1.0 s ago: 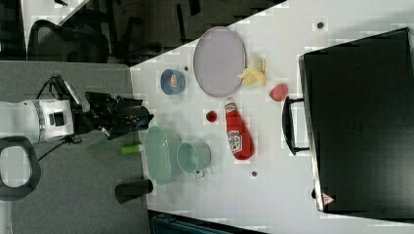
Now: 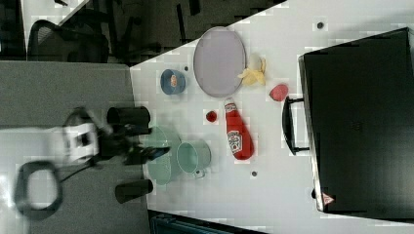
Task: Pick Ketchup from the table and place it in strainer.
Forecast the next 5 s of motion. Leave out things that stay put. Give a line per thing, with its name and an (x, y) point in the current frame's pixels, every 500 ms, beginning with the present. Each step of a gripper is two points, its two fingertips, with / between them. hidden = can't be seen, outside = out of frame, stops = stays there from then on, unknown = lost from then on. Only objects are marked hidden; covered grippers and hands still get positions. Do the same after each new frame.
red ketchup bottle: (239, 132) (239, 132) (239, 132) (239, 132) (236, 133) (228, 136) (193, 136) (137, 134) (137, 140) (150, 149) (164, 158)
robot gripper: (169, 149)/(160, 149) (212, 145)/(200, 144) (232, 141)/(219, 140) (243, 137)/(229, 137) (247, 136)/(233, 136) (239, 140)/(227, 139) (205, 141)/(194, 140) (149, 139)/(141, 139) (145, 145)/(138, 145) (154, 153)/(147, 152) (163, 161)/(156, 160)

